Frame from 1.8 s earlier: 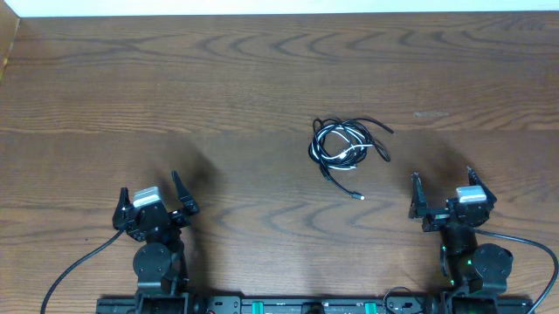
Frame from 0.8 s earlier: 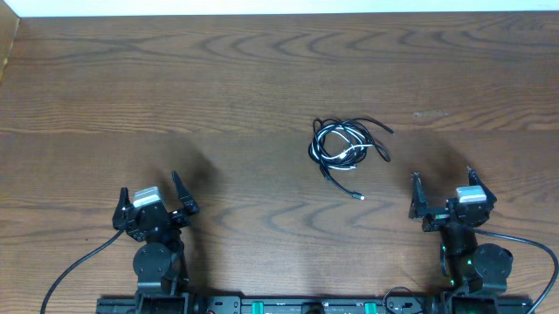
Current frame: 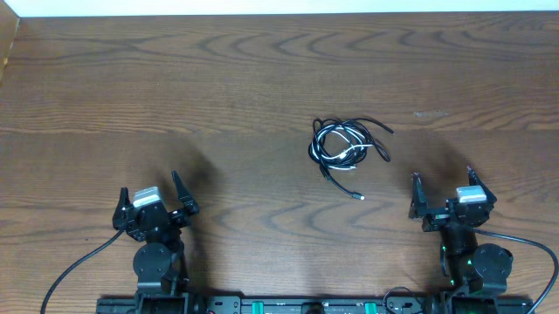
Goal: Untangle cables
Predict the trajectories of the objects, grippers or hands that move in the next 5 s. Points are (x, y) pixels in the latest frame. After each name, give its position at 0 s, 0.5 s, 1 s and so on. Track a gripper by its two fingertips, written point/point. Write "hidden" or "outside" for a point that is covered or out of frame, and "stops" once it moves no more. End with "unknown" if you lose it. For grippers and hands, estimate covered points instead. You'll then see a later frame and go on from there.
robot's left gripper: (127, 189)/(174, 175) (129, 187)/(175, 174) (130, 173)/(179, 164) (122, 162)/(176, 156) (104, 116)/(164, 108) (110, 127)/(173, 125) (131, 122)/(192, 125) (141, 127)/(199, 133) (147, 125)/(201, 125) (177, 133)/(223, 134) (237, 131)/(276, 146)
robot's right gripper: (416, 177)/(466, 171) (416, 177)/(466, 171) (425, 168)/(478, 163) (430, 165)/(485, 161) (450, 130)/(516, 122) (438, 132)/(501, 113) (432, 143)/(492, 121) (421, 150)/(477, 123) (428, 129)/(484, 116) (388, 138)/(431, 129) (381, 140)/(423, 128)

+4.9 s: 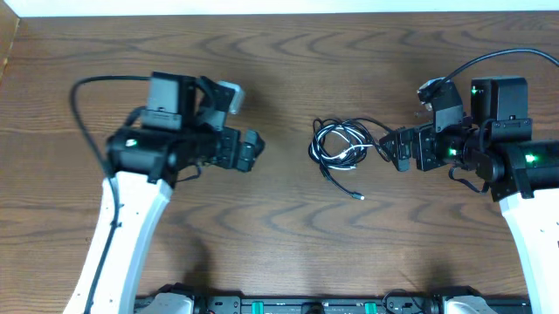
black cable: (345, 147) (345, 147) (345, 147) (345, 147) (343, 147) (343, 132) (349, 121) (361, 120) stops
white cable: (341, 146) (341, 146) (341, 146) (341, 146) (341, 146) (343, 132) (350, 121) (359, 118) stops
robot's left gripper: (225, 132)/(265, 146) (260, 130)/(298, 150) (254, 127)/(294, 150) (254, 127)/(294, 150) (254, 127)/(294, 150) (250, 123)/(292, 145) (249, 109)/(292, 131) stops
robot's right gripper: (381, 141)/(423, 129) (367, 140)/(402, 132) (359, 152)/(381, 146) (362, 153)/(378, 147) (376, 152)/(376, 152) (365, 135)/(365, 135) (349, 39)/(349, 39) (361, 78)/(374, 70) (357, 127)/(380, 109) (361, 117)/(385, 87) (372, 98)/(404, 103)

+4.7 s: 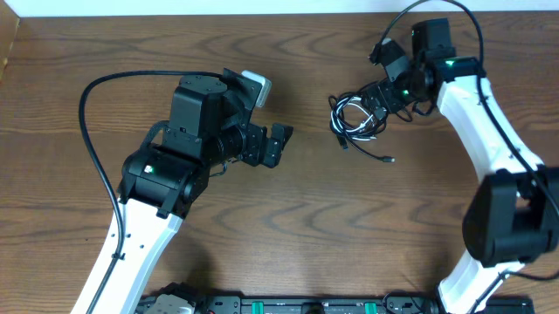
black cable: (362, 120) (362, 120) (362, 120) (362, 120) (362, 120) (362, 120) (362, 120) (360, 119) (350, 107) (353, 72) (354, 64)
white cable: (360, 118) (360, 118) (360, 118) (360, 118) (360, 118) (360, 118) (360, 118) (357, 118) (353, 107) (358, 71) (359, 63)
robot's left gripper: (249, 110)/(292, 130) (249, 112)/(292, 130) (249, 112)/(292, 130) (249, 112)/(292, 130) (248, 113)/(292, 131) (247, 111)/(290, 130) (247, 111)/(290, 130) (247, 111)/(290, 130) (243, 106)/(287, 124) (241, 97)/(285, 113) (249, 96)/(292, 111)
robot's right gripper: (364, 102)/(394, 86) (366, 93)/(393, 104) (362, 91)/(385, 106) (368, 100)/(387, 117) (376, 100)/(387, 111) (377, 98)/(390, 110) (378, 102)/(387, 111) (385, 114)/(385, 114) (373, 80)/(373, 80) (381, 22)/(381, 22) (374, 50)/(385, 49)

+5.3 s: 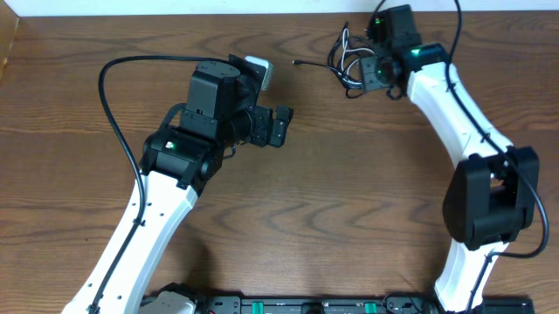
black cable: (354, 64) (354, 64) (354, 65) (351, 58) (348, 49) (343, 51) (341, 60) (345, 75) (333, 81) (318, 78) (290, 56)
white cable: (359, 63) (359, 63) (359, 64) (358, 60) (357, 55) (351, 59) (348, 68) (351, 84) (331, 88) (310, 85) (271, 65)
robot's left gripper: (249, 97)/(292, 112) (256, 92)/(298, 108) (257, 94)/(300, 109) (257, 94)/(299, 109) (250, 92)/(294, 106) (258, 94)/(299, 106) (287, 75)/(321, 103) (295, 65)/(326, 95) (297, 65)/(322, 88) (304, 72)/(305, 73) (240, 65)/(242, 66)
robot's right gripper: (368, 74)/(392, 70) (381, 69)/(409, 64) (373, 87)/(379, 86) (367, 79)/(367, 79) (364, 13)/(364, 13) outside (360, 2)/(360, 2) (363, 17)/(363, 17) (345, 15)/(345, 15) (370, 11)/(370, 11) (445, 2)/(445, 2)

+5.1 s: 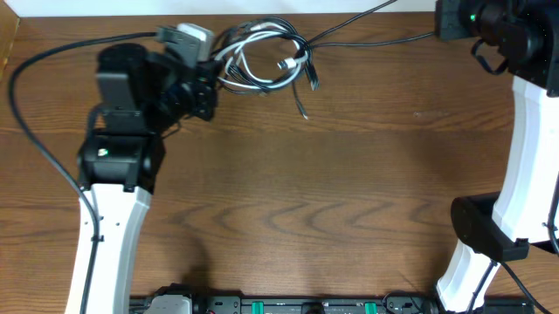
black cable: (283, 51) (245, 44) (197, 33) (155, 31) (179, 65) (241, 95) (251, 125) (261, 154) (265, 168) (263, 166) (262, 164)
white cable: (261, 59) (218, 55) (182, 43) (162, 21) hidden (242, 87) (254, 126) (265, 164) (271, 180) stops
robot's left gripper: (215, 61)/(217, 62) (159, 54)/(161, 54) (106, 39)/(108, 39) (61, 10)/(64, 10) (152, 6)/(154, 6) (264, 48)/(266, 50) (270, 27)/(272, 29) (274, 24)/(278, 27) (230, 14)/(255, 28) (218, 95)/(242, 103) (248, 159)/(267, 165)
robot's right gripper: (455, 0)/(455, 0) (467, 0)/(467, 0) (509, 1)/(509, 1) (517, 2)/(532, 3) (452, 6)/(498, 2) (355, 59)/(389, 38) (309, 60)/(332, 36) (290, 56)/(305, 21) (317, 60)/(343, 21) (366, 26)/outside (404, 12)/outside

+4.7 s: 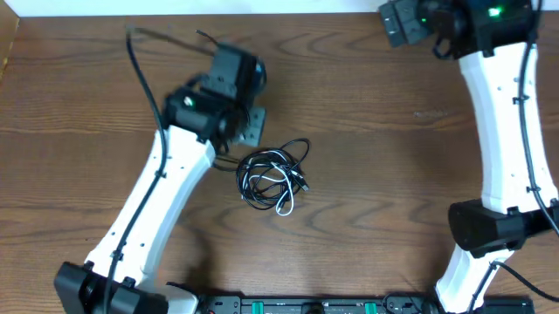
black cable: (262, 164) (262, 164) (275, 137) (288, 110) (298, 85) (292, 65) (286, 45) (287, 50) (292, 42) (302, 43) (313, 45)
white cable: (273, 181) (273, 181) (281, 152) (289, 123) (295, 95) (288, 70) (281, 45) (282, 50) (283, 48) (303, 50) (327, 45)
robot's left gripper: (235, 118)/(256, 124) (257, 174)/(274, 182) (261, 176)/(274, 182) (271, 169)/(272, 170) (299, 39)/(301, 40) outside outside outside outside outside outside
robot's right gripper: (390, 18)/outside (401, 15)/outside (416, 10)/outside (418, 10)/outside (416, 27)/(476, 6) (339, 37)/(371, 10) (325, 33)/(345, 4) (326, 28)/(343, 5) (304, 39)/(314, 24) (311, 29)/(311, 29) (349, 13)/(349, 13)

